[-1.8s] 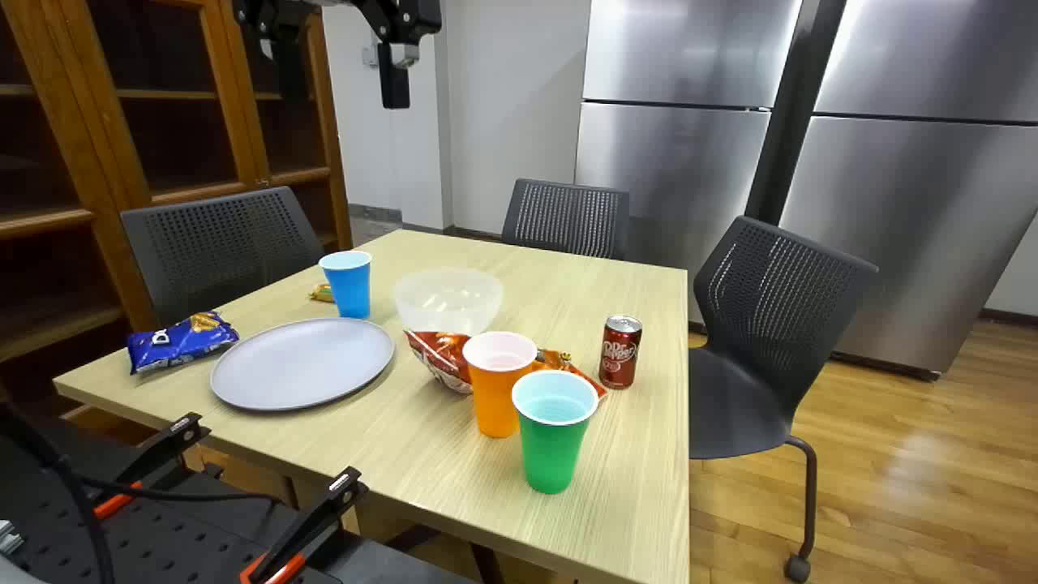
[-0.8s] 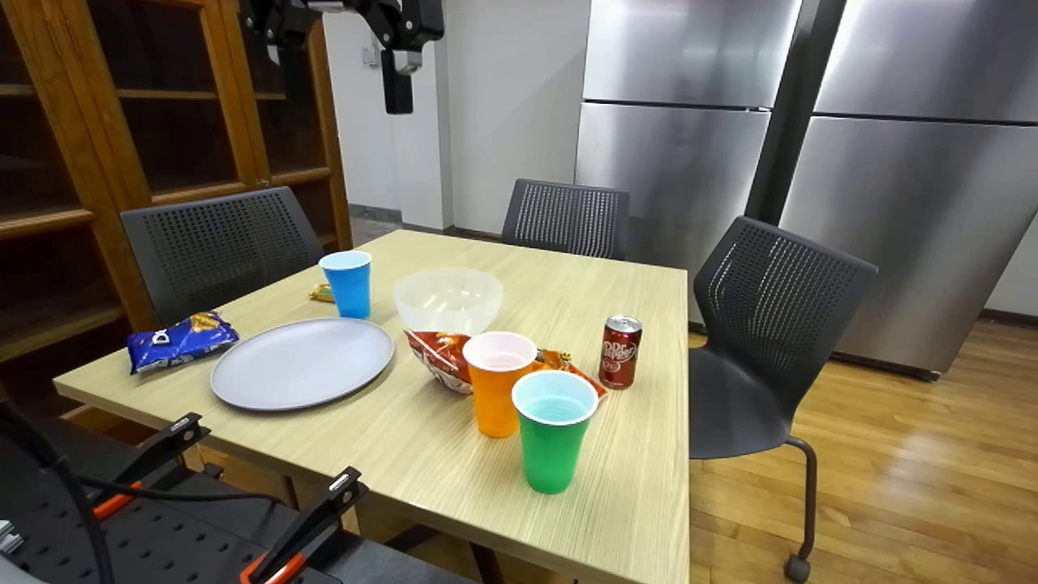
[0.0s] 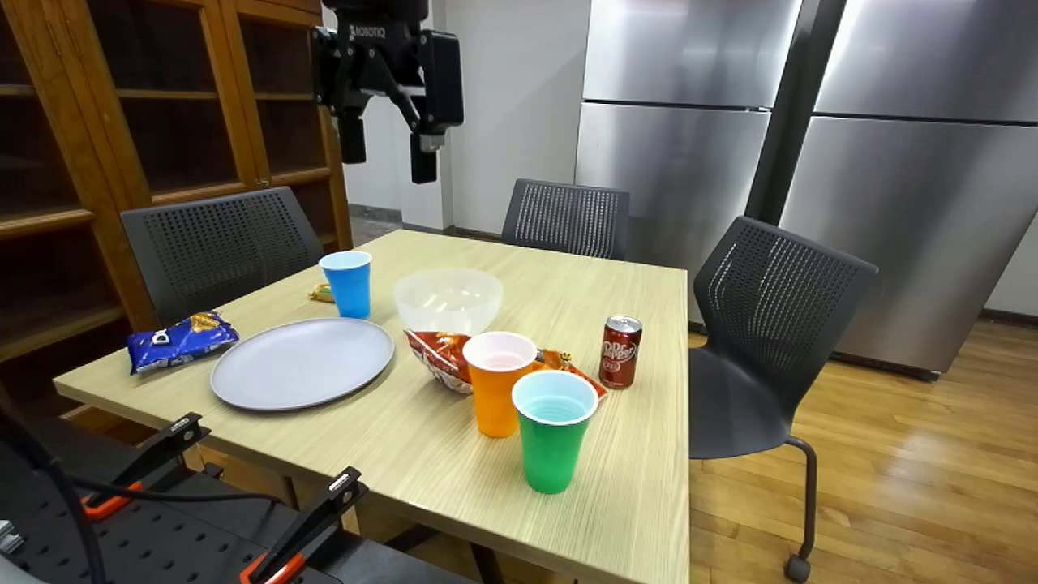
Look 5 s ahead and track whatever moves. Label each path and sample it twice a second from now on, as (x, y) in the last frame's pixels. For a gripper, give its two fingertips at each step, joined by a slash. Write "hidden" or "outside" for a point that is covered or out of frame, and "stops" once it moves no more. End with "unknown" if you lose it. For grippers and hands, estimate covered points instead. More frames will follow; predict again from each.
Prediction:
orange plastic cup: (500, 383) (500, 383) (500, 383) (500, 383) (500, 383) (500, 383) (500, 383) (504, 381) (491, 383) (461, 387) (423, 394)
gripper: (427, 180)/(357, 164) (430, 240)/(376, 216) (456, 280)/(414, 256) (485, 297)/(453, 274) (497, 312)/(474, 290) (498, 333)/(482, 312) (507, 352)/(495, 332) (501, 354)/(497, 346) (487, 355)/(486, 354) (457, 354)/(456, 353) (417, 360)/(417, 359)

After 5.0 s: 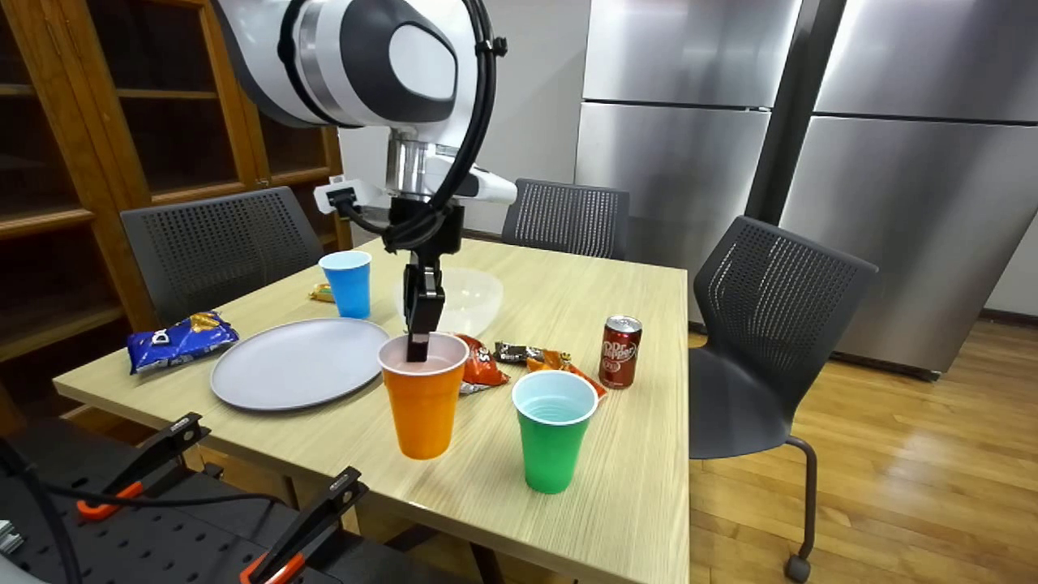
orange plastic cup: (423, 394) (377, 387) (333, 375) (306, 350) (297, 332) (297, 329) (299, 331) (303, 335) stops
gripper: (417, 360)/(417, 359) (362, 360)/(361, 359) (321, 346)/(320, 345) (291, 322)/(290, 321) (283, 303)/(282, 302) (284, 302)/(282, 301) (291, 314)/(290, 313) (297, 314)/(291, 312) (302, 296)/(282, 288) (300, 271)/(275, 262) (299, 259)/(274, 250)

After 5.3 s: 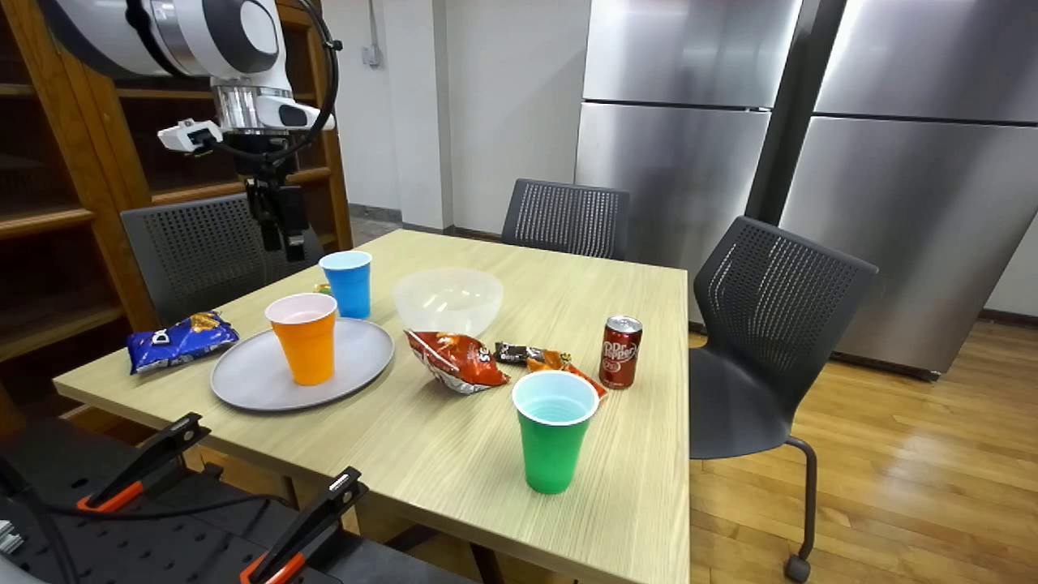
blue snack bag: (182, 342) (182, 342) (182, 342) (182, 342) (182, 342) (182, 342) (182, 342) (182, 342) (183, 341) (184, 334) (185, 312)
gripper: (299, 260)/(274, 250) (302, 267)/(279, 254) (288, 276)/(263, 264) (253, 286)/(223, 275) (226, 298)/(187, 289) (205, 312)/(158, 305) (201, 322)/(148, 317) (205, 324)/(152, 320) (197, 331)/(167, 329) (185, 329)/(184, 329) (187, 313)/(186, 313)

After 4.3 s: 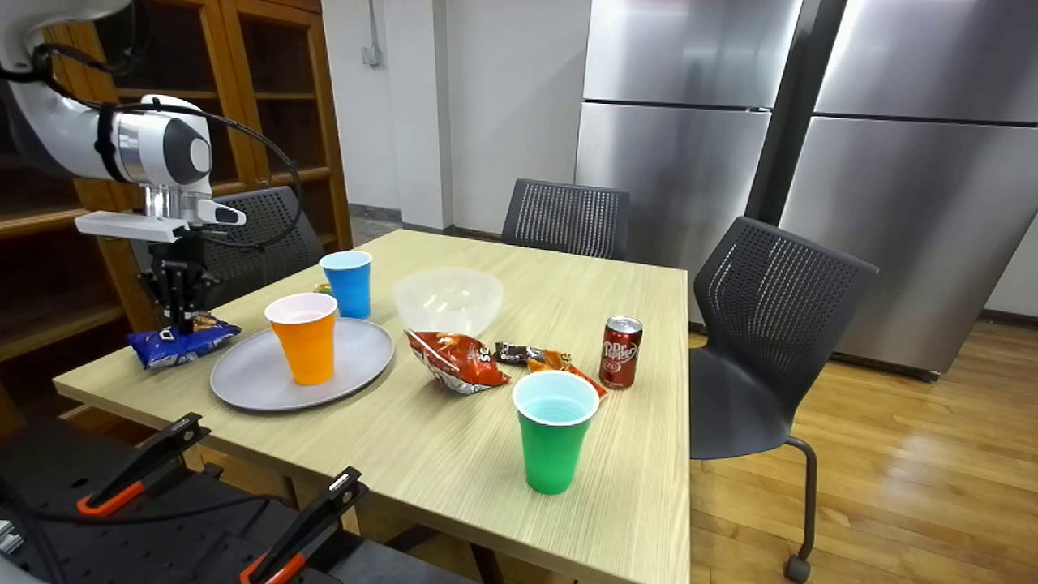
blue snack bag: (183, 341) (185, 319) (186, 298) (206, 259) (249, 221) (302, 204) (350, 212) (396, 223) (419, 248) (434, 271) (442, 294)
gripper: (188, 331)/(180, 330) (186, 322)/(185, 322) (188, 288)/(187, 288) (205, 246)/(204, 246) (249, 207)/(248, 207) (301, 189)/(300, 189) (354, 191)/(354, 191) (398, 213)/(398, 213) (421, 238)/(421, 238) (435, 261)/(435, 261) (446, 286)/(445, 285)

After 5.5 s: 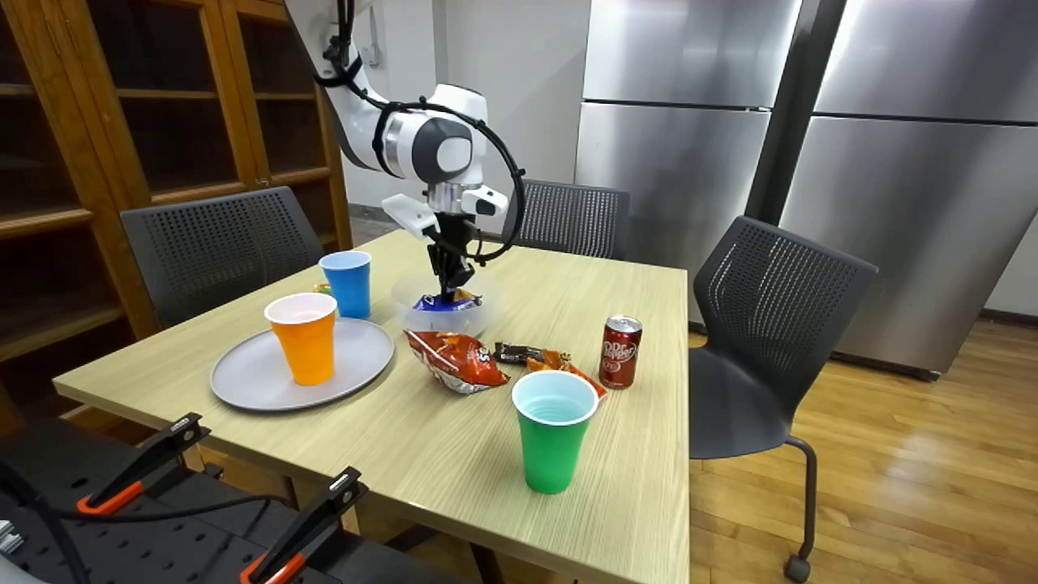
gripper: (447, 302)/(447, 302) (451, 304)/(444, 298) (454, 279)/(433, 263) (426, 254)/(399, 235) (385, 247)/(355, 229) (355, 247)/(324, 232) (352, 255)/(323, 241) (357, 261)/(332, 247) (359, 270)/(336, 256) (363, 276)/(343, 263) (364, 281)/(348, 271)

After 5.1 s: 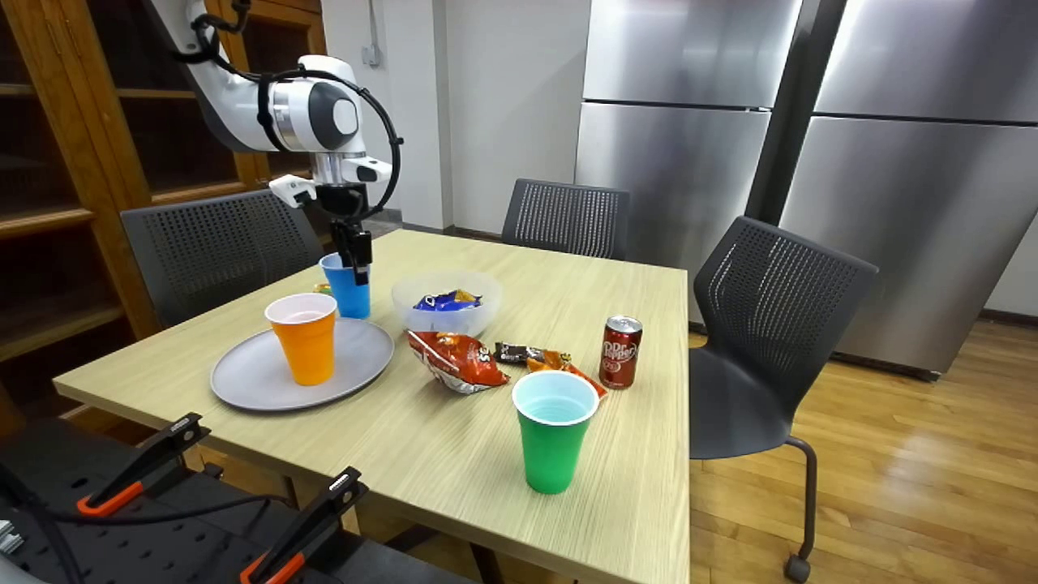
blue plastic cup: (349, 284) (348, 284) (343, 282) (327, 278) (308, 281) (288, 290) (278, 298) (273, 304) (274, 308) stops
gripper: (363, 283)/(350, 274) (358, 283)/(356, 281) (352, 276)/(351, 276) (335, 269)/(334, 268) (317, 272)/(316, 272) (298, 280)/(297, 279) (285, 287)/(283, 287) (283, 294)/(282, 293) (285, 297)/(284, 296) stops

